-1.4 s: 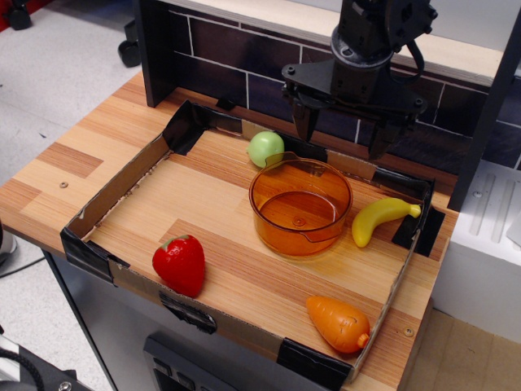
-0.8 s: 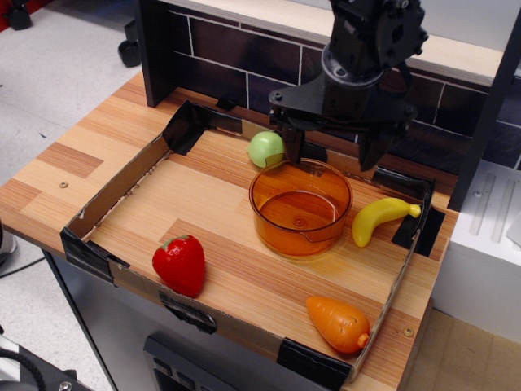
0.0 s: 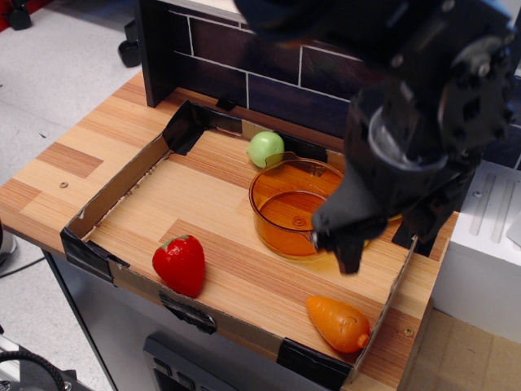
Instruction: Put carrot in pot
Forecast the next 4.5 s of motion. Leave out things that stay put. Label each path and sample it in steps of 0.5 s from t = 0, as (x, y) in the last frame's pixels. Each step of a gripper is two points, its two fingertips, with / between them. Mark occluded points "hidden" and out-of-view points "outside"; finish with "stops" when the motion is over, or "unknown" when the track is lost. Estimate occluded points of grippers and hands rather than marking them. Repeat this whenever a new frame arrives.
orange toy carrot: (338, 324) (338, 324) (338, 324) (338, 324) (340, 326) (340, 286) (321, 146) (298, 148) (303, 201) (305, 214)
black robot gripper: (350, 273)/(423, 237) (340, 302)/(403, 255) (329, 331)/(383, 273) (322, 356)/(366, 292) (329, 350)/(354, 309) (324, 315)/(351, 270) (309, 176)/(329, 131) (286, 171)/(309, 129) (282, 194)/(318, 156) (287, 173)/(320, 125)

